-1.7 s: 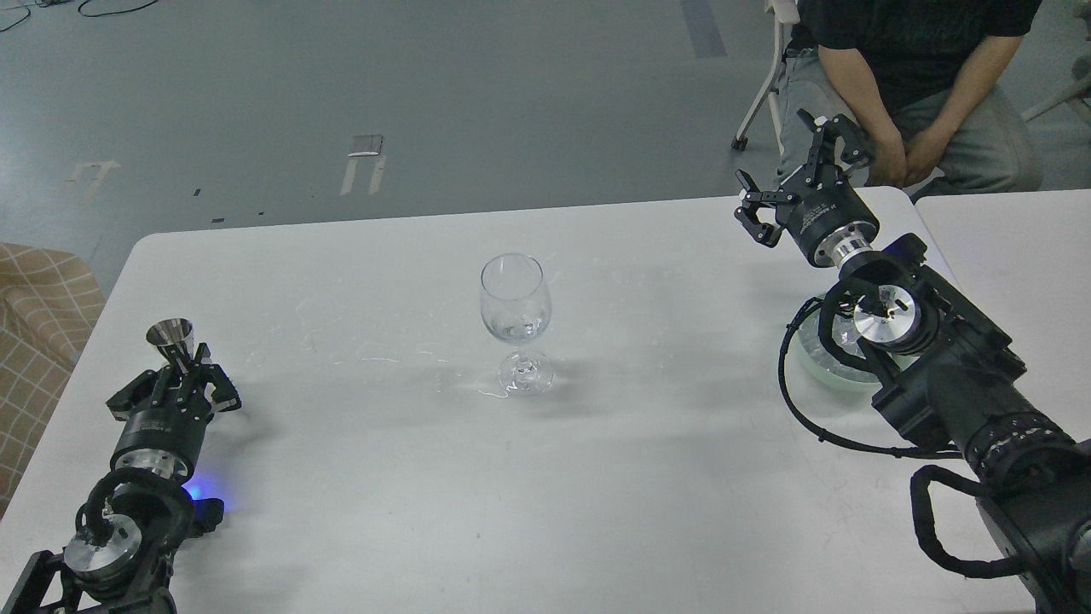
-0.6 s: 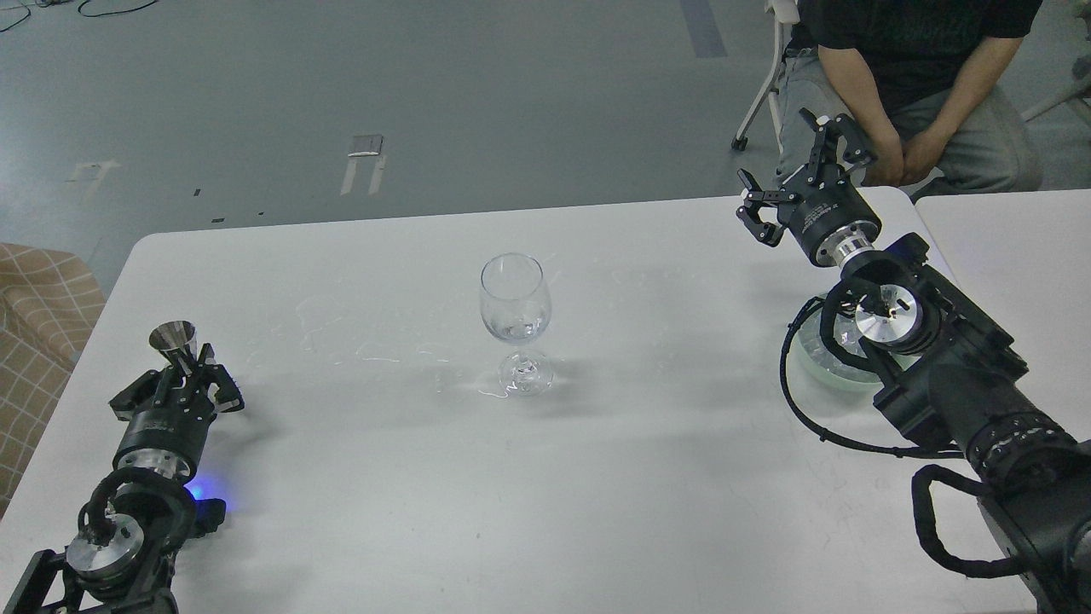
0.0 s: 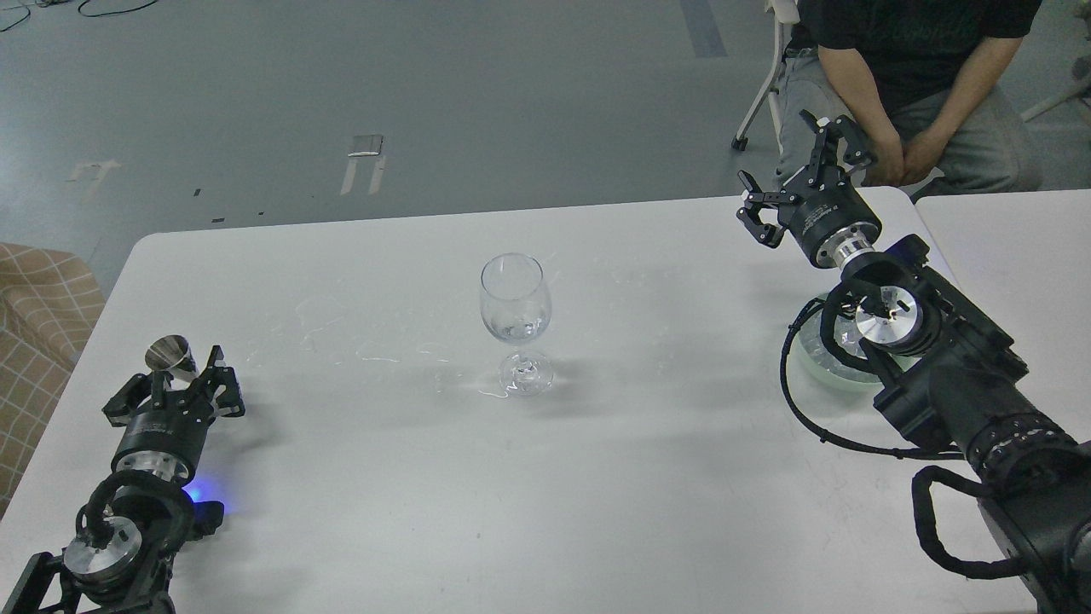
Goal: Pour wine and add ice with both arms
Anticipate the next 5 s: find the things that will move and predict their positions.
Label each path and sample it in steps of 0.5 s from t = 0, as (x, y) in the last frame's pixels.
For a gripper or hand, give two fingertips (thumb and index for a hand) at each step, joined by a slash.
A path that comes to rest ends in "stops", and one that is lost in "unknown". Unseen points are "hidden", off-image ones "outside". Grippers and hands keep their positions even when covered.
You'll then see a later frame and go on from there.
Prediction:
human hand on the left: (902, 171)/(892, 186) (917, 169)/(917, 187) (929, 161)/(936, 181) (937, 143)/(945, 164) (945, 124)/(953, 147) (958, 117)/(968, 141) (982, 122)/(995, 145) (1030, 130)/(1043, 152) outside outside outside
human hand on the right: (907, 162)/(900, 182) (913, 161)/(913, 182) (920, 153)/(924, 176) (927, 135)/(933, 160) (934, 117)/(941, 144) (946, 110)/(952, 138) (970, 115)/(975, 142) (1016, 123)/(1035, 145) outside outside outside
robot's left gripper: (171, 354)/(218, 350) (156, 372)/(216, 368) (105, 394)/(171, 390) (72, 429)/(144, 425) outside outside (126, 58)/(185, 128) (123, 10)/(201, 73) (195, 10)/(265, 74) (222, 13)/(289, 77) (237, 23)/(302, 86)
robot's right gripper: (802, 120)/(745, 174) (803, 118)/(746, 172) (803, 119)/(746, 173) (802, 118)/(745, 173) (803, 111)/(745, 166) (847, 77)/(786, 137) (851, 59)/(796, 127) (904, 52)/(868, 129) (965, 55)/(990, 113) (917, 221)/(988, 213) (860, 332)/(922, 323)

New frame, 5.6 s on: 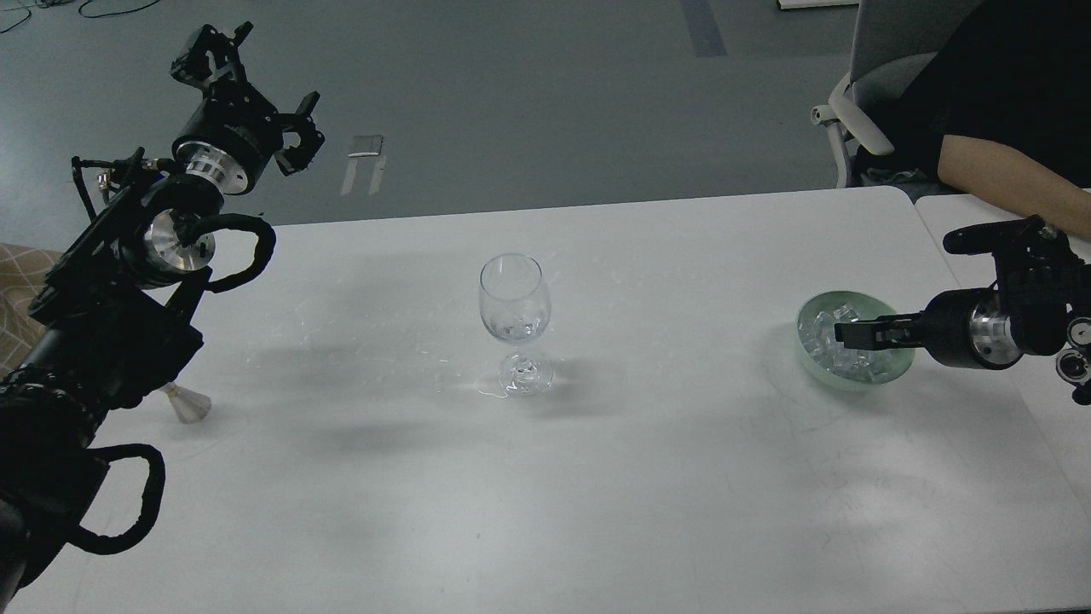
clear ice cube: (840, 338) (840, 338) (840, 338) (841, 329) (833, 203) (709, 124) (576, 164) (531, 235) (521, 254) (513, 266) (511, 270)
robot's right gripper: (839, 337)/(880, 332) (838, 341)/(876, 337) (838, 342)/(862, 339) (853, 340)/(854, 339) (856, 229)/(857, 229) (692, 107)/(693, 107) (555, 205)/(555, 205) (528, 250)/(529, 249) (525, 276)/(526, 275) (511, 280)/(514, 278) (505, 283)/(514, 278)

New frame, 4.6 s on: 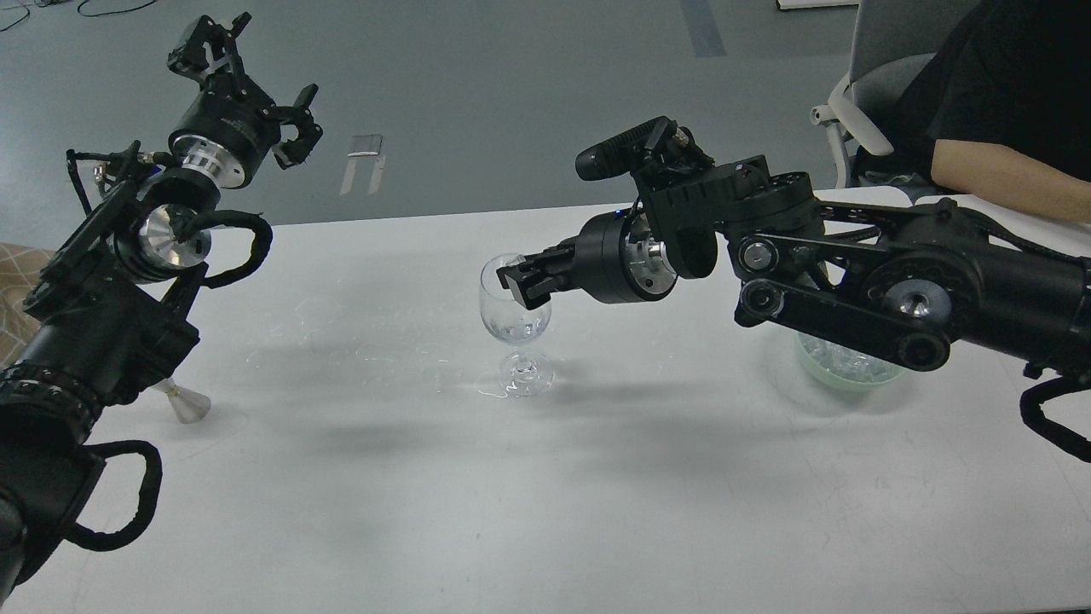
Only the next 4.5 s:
clear ice cube: (513, 266) (510, 271) (513, 269) (513, 276) (525, 323) stops
robot's left gripper: (245, 18)/(309, 83) (244, 17)/(308, 82) (247, 19)/(310, 83) (248, 19)/(311, 84) (245, 19)/(309, 84) (242, 19)/(305, 83) (236, 21)/(300, 85) (237, 25)/(304, 85) (265, 42)/(328, 101) (279, 44)/(347, 100)
robot's right gripper: (508, 281)/(514, 278) (506, 286)/(515, 281) (506, 292)/(526, 282) (502, 290)/(526, 277) (488, 275)/(514, 261) (458, 123)/(532, 106) outside outside/(757, 2) outside/(762, 57) (844, 0)/(775, 72)

